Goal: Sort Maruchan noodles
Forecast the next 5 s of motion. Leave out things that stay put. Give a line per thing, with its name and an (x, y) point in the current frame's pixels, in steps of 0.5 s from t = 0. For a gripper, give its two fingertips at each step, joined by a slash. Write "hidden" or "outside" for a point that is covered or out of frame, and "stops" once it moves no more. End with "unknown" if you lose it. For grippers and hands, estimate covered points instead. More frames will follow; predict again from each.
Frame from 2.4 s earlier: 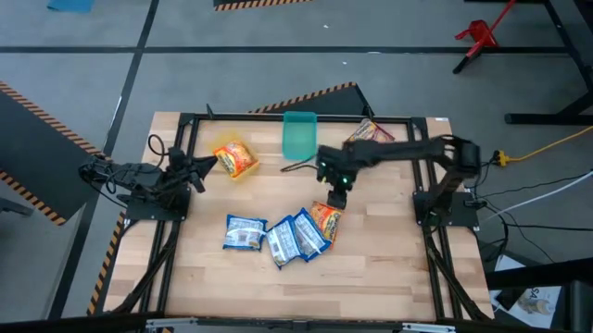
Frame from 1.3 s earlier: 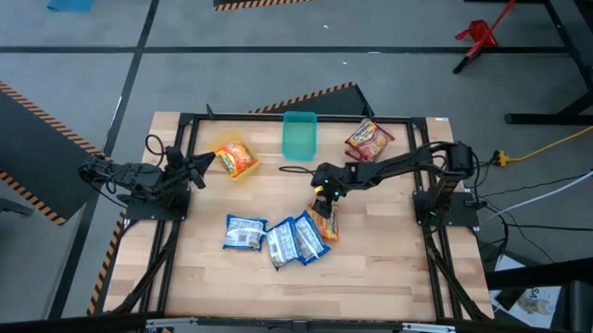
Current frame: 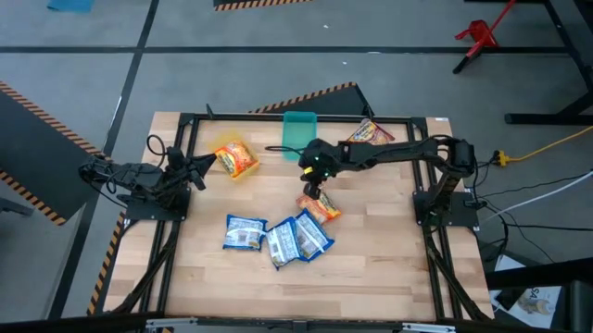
orange noodle packet: (319, 206) (319, 206) (319, 206) (319, 206) (319, 206) (319, 206) (320, 208) (310, 198) (287, 172) (260, 154) (238, 154)
robot's right gripper: (301, 178)/(301, 178) (332, 182)/(339, 172) (332, 182)/(340, 179) (317, 184)/(325, 180) (315, 188)/(323, 184) (311, 192)/(319, 188) (315, 194)/(316, 193) (304, 187)/(304, 187) (284, 159)/(284, 159) (264, 143)/(264, 143) (235, 137)/(235, 137)

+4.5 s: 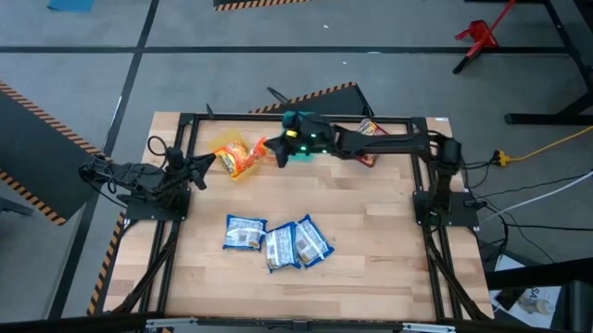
orange noodle packet: (260, 154) (238, 154) (233, 154) (233, 156) (233, 158) (235, 157) stops
robot's right gripper: (264, 143)/(264, 143) (235, 137)/(235, 137) (233, 140)/(233, 140) (232, 143)/(232, 143) (230, 147)/(230, 147) (234, 143)/(234, 143) (237, 134)/(238, 134) (237, 140)/(242, 134) (300, 181)/(302, 175) (343, 221)/(346, 211) (304, 214)/(309, 207)

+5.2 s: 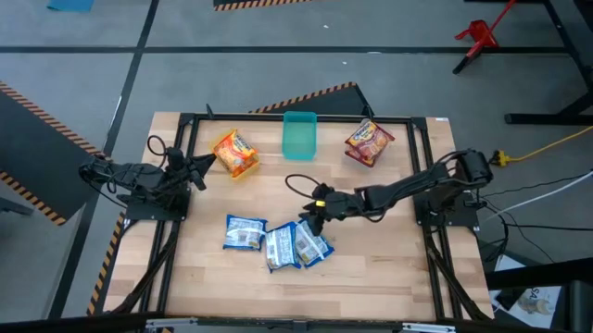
blue noodle packet: (283, 247) (283, 247) (282, 247) (279, 243) (279, 253) (279, 253) (279, 252) (279, 252) (278, 252) (276, 250) (271, 245)
robot's left gripper: (214, 155)/(216, 156) (215, 156)/(216, 157) (217, 160)/(218, 161) (217, 160)/(218, 161) (217, 160)/(218, 162) (217, 162)/(219, 163) (219, 165)/(220, 167) stops
robot's right gripper: (299, 215)/(303, 209) (287, 221)/(296, 210) (280, 231)/(290, 220) (284, 229)/(287, 226) (271, 219)/(271, 219) (287, 267)/(287, 264) (300, 257)/(295, 253) (305, 268)/(290, 255) (298, 259)/(284, 246) (284, 254)/(273, 242) (276, 245)/(274, 241)

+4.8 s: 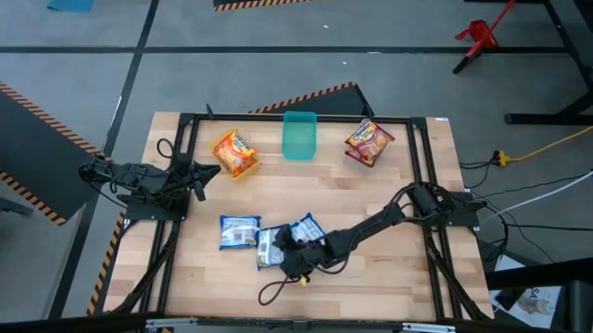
blue noodle packet: (274, 247) (266, 239) (265, 210) (281, 143) (291, 133) (299, 126) (297, 133) (298, 132) stops
robot's right gripper: (280, 250)/(275, 243) (271, 243)/(269, 238) (273, 216)/(272, 209) (287, 148)/(288, 143) (305, 114)/(307, 112) (302, 127)/(304, 125) (298, 135)/(300, 133) (299, 132)/(304, 128) (297, 126)/(304, 118) (303, 110)/(311, 102) (304, 114)/(307, 110)

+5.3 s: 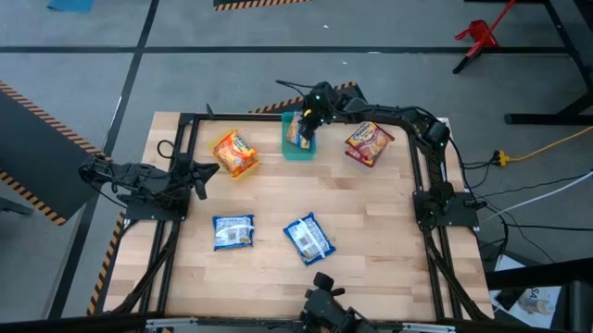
robot's right gripper: (298, 122)/(301, 117) (299, 103)/(302, 99) (297, 119)/(300, 114) (298, 121)/(300, 116) (311, 127)/(313, 122) (303, 135)/(305, 130) (318, 160)/(319, 156) (348, 205)/(351, 199) (317, 218)/(326, 205) (305, 225)/(315, 212) (301, 225)/(307, 218)

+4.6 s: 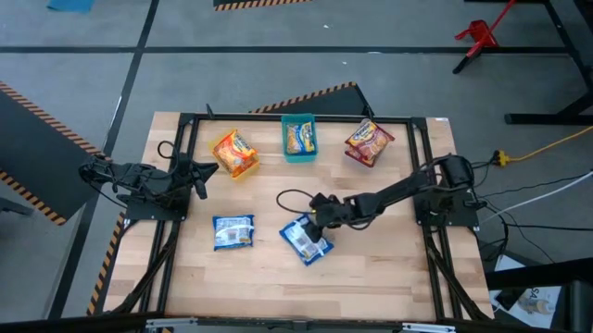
blue noodle packet: (307, 239) (305, 239) (299, 231) (301, 191) (305, 147) (308, 128) (307, 131) stops
robot's right gripper: (302, 227)/(312, 215) (302, 224)/(306, 219) (299, 216)/(299, 216) (296, 186)/(296, 185) (310, 130)/(310, 130) (315, 115)/(315, 115) (313, 117)/(313, 117) (308, 123)/(308, 122) (285, 137)/(289, 127) (305, 126)/(316, 112) (310, 136)/(320, 126)

